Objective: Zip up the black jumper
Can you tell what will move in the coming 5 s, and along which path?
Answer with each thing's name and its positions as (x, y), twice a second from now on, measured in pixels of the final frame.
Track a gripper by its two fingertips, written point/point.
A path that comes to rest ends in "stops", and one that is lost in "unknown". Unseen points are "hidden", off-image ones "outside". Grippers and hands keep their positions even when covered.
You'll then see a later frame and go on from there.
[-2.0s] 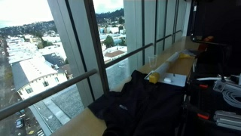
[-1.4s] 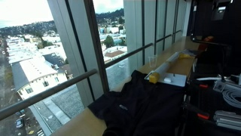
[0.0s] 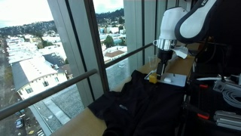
gripper: (162, 73)/(159, 79) (157, 78)/(153, 84) (158, 81)/(154, 88) (157, 83)/(153, 90) (155, 83)/(152, 89) (156, 84)/(152, 90) (155, 86)/(154, 89) (156, 85)/(155, 86) (155, 82)/(155, 83) (154, 85)/(154, 85) (152, 89)/(152, 89)

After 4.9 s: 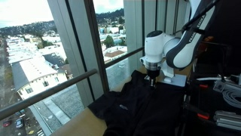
gripper: (153, 88)/(152, 89) (151, 93)/(151, 94) (149, 101)/(149, 102) (146, 113)/(145, 114) (135, 129)/(135, 131) outside outside outside outside outside outside

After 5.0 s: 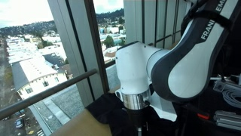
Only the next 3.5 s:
gripper: outside outside outside (136, 125)/(134, 134) (142, 97)/(140, 108) (147, 84)/(147, 92) (150, 65)/(150, 72) (154, 43)/(152, 46)

